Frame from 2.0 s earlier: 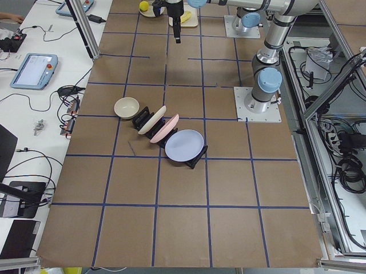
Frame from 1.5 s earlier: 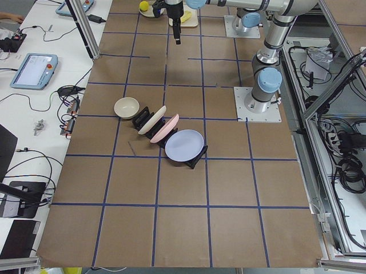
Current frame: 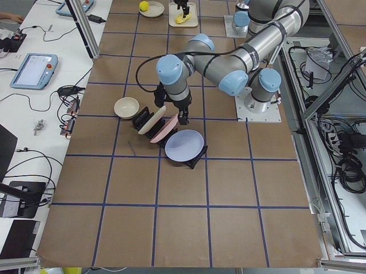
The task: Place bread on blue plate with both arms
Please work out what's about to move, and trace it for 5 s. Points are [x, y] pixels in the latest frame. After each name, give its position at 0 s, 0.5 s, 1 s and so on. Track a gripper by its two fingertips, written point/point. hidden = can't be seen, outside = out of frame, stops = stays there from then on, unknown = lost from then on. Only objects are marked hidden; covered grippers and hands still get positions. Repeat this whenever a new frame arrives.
blue plate: [184, 145] [184, 145] [184, 145] [184, 145] [184, 145] [189, 137] [193, 128] [192, 99] [185, 73] [176, 52] [170, 54]
yellow bread: [183, 18] [183, 18] [183, 18] [183, 18] [183, 18] [181, 11] [178, 3] hidden hidden [166, 1] [168, 1]
robot's left gripper: [187, 122]/[189, 104] [189, 155]/[191, 136] [182, 170]/[185, 152] [180, 167]/[182, 151] [180, 159]/[181, 154] [181, 155]/[181, 154] [189, 144]/[189, 142] [189, 111]/[189, 109] [181, 74]/[181, 73] [175, 60]/[175, 58] [166, 58]/[166, 56]
robot's right gripper: [182, 18]/[177, 10] [187, 20]/[182, 13] [186, 20]/[181, 13] [185, 19]/[179, 12] [182, 21]/[176, 14] [179, 19]/[177, 16] [173, 5]/[173, 5] outside outside [162, 3]/[162, 2] [164, 3]/[164, 2]

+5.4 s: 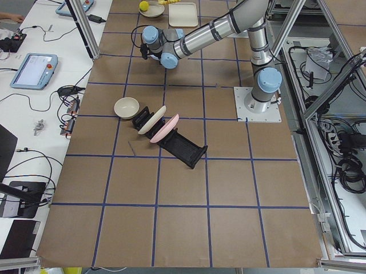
yellow bread: [169, 1] [169, 1] [165, 17] [161, 35] [158, 50] [157, 55] stops
robot's left gripper: [164, 60]/[163, 59] [160, 60]/[158, 50] [168, 59]/[165, 46] [177, 52]/[176, 39] [176, 45]/[176, 34] [176, 45]/[176, 34] [176, 45]/[176, 34] [175, 45]/[175, 34] stops
robot's right gripper: [165, 2]/[165, 1] [164, 2]/[164, 1] [158, 20]/[158, 19] [155, 42]/[155, 41] [153, 52]/[154, 50] [150, 52]/[151, 44] [148, 44]/[149, 36] [154, 22]/[153, 14] [158, 1]/outside outside outside

